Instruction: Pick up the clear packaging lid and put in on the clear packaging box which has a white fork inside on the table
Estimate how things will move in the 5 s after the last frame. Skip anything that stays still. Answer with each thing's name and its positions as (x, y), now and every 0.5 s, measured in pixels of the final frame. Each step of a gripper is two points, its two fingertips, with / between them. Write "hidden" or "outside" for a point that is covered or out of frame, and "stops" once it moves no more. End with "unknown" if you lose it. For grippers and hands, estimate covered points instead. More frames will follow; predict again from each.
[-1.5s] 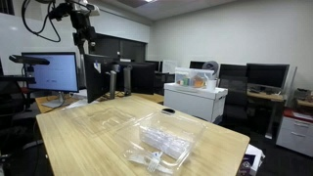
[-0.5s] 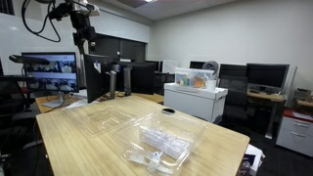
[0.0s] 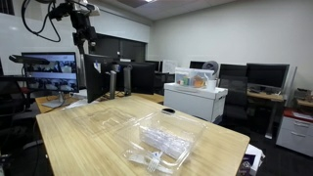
gripper: (93, 51)/(83, 54) (103, 56)/(87, 58) (109, 61)/(90, 63) (116, 72)/(98, 76) (115, 85)/(97, 90) (115, 86)/(97, 91) (119, 84)/(102, 91) (119, 95)/(103, 101) (121, 99)/(106, 105) (122, 106)/(109, 112) (119, 112)/(106, 118)

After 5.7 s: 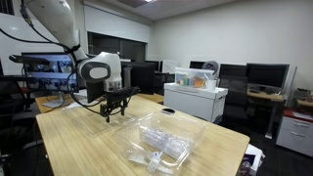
clear packaging lid: (105, 121) (105, 121) (105, 121) (105, 121) (102, 120) (99, 114) (102, 104) (114, 96) (129, 93) (144, 93) (147, 93)
gripper: (122, 116)/(109, 122) (123, 115)/(110, 122) (123, 116)/(111, 122) (120, 118)/(115, 121) (120, 117)/(115, 120) (116, 114)/(110, 116) (121, 101)/(115, 103) (133, 93)/(127, 95) (145, 89)/(139, 91) (167, 89)/(161, 92) (166, 90)/(160, 93)

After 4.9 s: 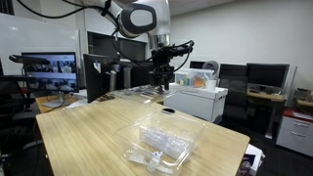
clear packaging lid: (149, 93) (141, 93) (138, 94) (141, 96) (148, 100) (154, 103) (158, 115) (157, 126) (156, 131) (160, 131) (162, 131)
gripper: (167, 90)/(161, 93) (161, 91)/(156, 93) (158, 92)/(152, 94) (158, 91)/(153, 94) (165, 91)/(159, 93) (176, 97)/(171, 100) (182, 109)/(177, 112) (182, 120)/(177, 124) (180, 125)/(175, 130) (181, 124)/(176, 129) (185, 123)/(181, 129)

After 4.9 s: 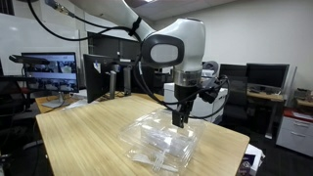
gripper: (185, 123)/(181, 129) (186, 124)/(182, 129) (187, 121)/(181, 130) (187, 121)/(181, 130) (187, 121)/(181, 130) (189, 113)/(180, 125) (177, 89)/(162, 93) (154, 89)/(136, 88) (146, 74)/(129, 72) (149, 71)/(133, 69) (148, 70)/(133, 67)

